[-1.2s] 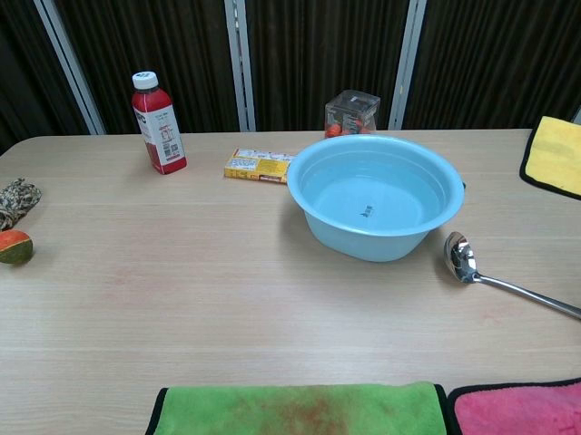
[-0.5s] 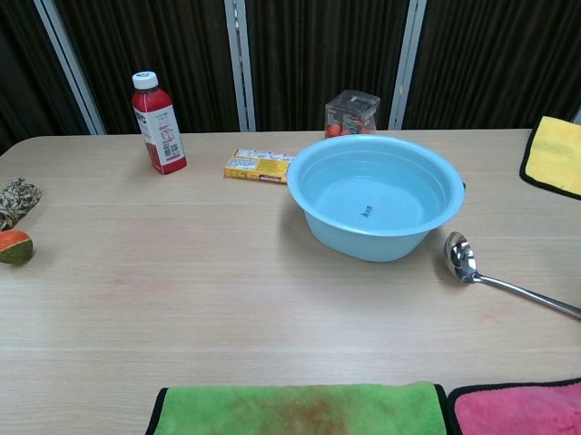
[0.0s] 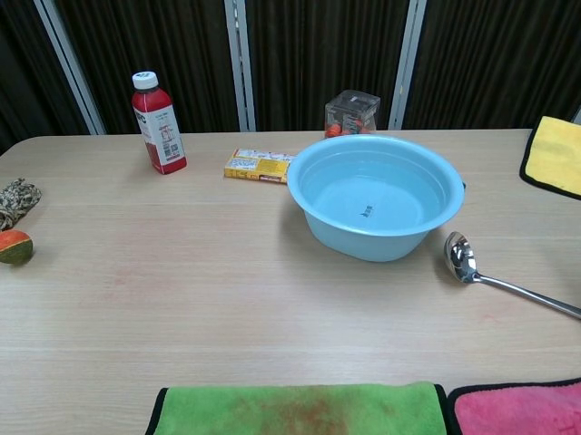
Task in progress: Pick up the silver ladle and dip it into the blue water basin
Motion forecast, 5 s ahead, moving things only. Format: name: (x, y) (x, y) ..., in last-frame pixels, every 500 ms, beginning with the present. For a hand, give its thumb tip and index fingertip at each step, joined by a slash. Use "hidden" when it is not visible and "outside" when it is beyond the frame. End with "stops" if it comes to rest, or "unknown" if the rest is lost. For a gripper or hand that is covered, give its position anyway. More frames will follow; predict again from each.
silver ladle: (514, 285) (514, 285) (514, 285) (514, 285) (514, 285) (514, 283) (527, 304) (532, 322) (536, 325) (545, 324) (559, 322)
five-fingered robot hand with orange fingertips: outside outside outside (579, 327)/(570, 289) (573, 322)/(555, 291) (567, 315)/(551, 293) (563, 312)/(552, 297) (563, 314)/(554, 304) (573, 317)/(568, 306) outside outside

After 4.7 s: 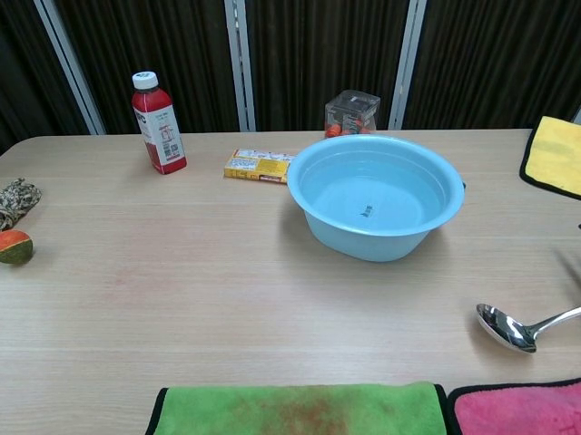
silver ladle: (548, 323) (566, 322) (576, 306) (576, 279) (561, 227) (533, 190) (493, 180) (458, 178) (436, 180) (426, 193) (423, 202)
five-fingered robot hand with orange fingertips: outside outside outside outside outside (579, 130)/(579, 121) (550, 140)/(546, 133) (508, 150)/(501, 143) (484, 155)/(479, 147) (470, 175)/(466, 167) (465, 190)/(459, 183)

